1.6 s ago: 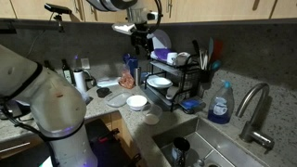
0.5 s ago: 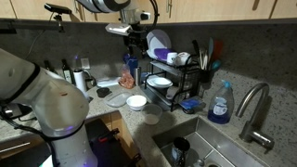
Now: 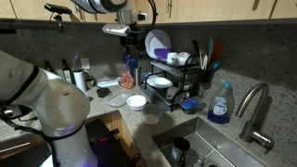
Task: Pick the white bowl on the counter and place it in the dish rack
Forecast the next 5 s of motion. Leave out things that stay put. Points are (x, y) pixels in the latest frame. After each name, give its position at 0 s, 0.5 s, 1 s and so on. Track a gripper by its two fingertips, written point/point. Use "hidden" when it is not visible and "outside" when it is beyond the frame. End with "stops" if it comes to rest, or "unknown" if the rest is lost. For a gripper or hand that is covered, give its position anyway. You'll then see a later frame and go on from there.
gripper: (141, 58)/(129, 54) (136, 60)/(124, 56) (128, 65)/(114, 62) (126, 67)/(112, 65) (125, 68)/(110, 67) (123, 74)/(108, 75) (122, 80)/(108, 83) (124, 90)/(112, 93) (125, 98)/(112, 100) (126, 98)/(113, 99) (129, 99)/(117, 101)

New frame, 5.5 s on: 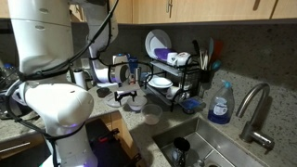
white bowl: (136, 103) (136, 103) (137, 102) (138, 101) (139, 99) (140, 96) (140, 93) (142, 88) (146, 84) stops
gripper: (133, 100)/(121, 104) (134, 103)/(125, 106) (132, 106)/(129, 107) (132, 104)/(131, 105) (133, 102)/(131, 102) (134, 99)/(133, 99) (134, 96)/(132, 96) (137, 90)/(135, 90) (140, 87)/(139, 87) stops

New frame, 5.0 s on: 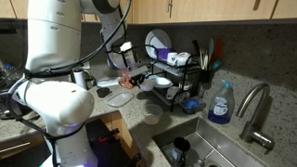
white bowl: (147, 84) (148, 82) (151, 79) (152, 76) (154, 73) (155, 73) (156, 73) (157, 74) stops
gripper: (141, 87)/(140, 88) (142, 84)/(141, 85) (146, 85)/(145, 86) (148, 81)/(147, 82) (147, 76)/(146, 76) (147, 77)/(146, 77) (149, 78)/(148, 78) (150, 78)/(149, 79) stops

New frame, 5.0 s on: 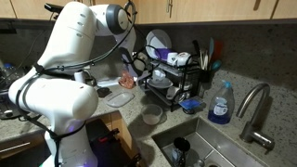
white bowl: (158, 75) (160, 75) (161, 76) (162, 77) (162, 78) (162, 79) stops
gripper: (152, 78)/(151, 79) (154, 78)/(153, 78) (155, 79)/(154, 79) (155, 80)/(155, 80) (155, 80)/(155, 80) (156, 80)/(154, 81) (158, 78)/(153, 80) (158, 73)/(150, 76) (155, 71)/(147, 75) (148, 74)/(139, 76) (138, 77)/(128, 79)

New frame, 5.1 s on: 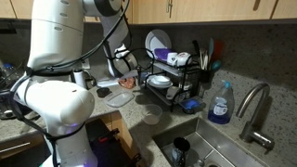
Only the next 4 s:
gripper: (137, 78)/(127, 80) (134, 84)/(123, 86) (137, 79)/(126, 81) (137, 80)/(126, 81) (139, 81)/(128, 82) (140, 81)/(129, 82) (140, 85)/(130, 85) (136, 90)/(127, 88) (135, 89)/(127, 85)

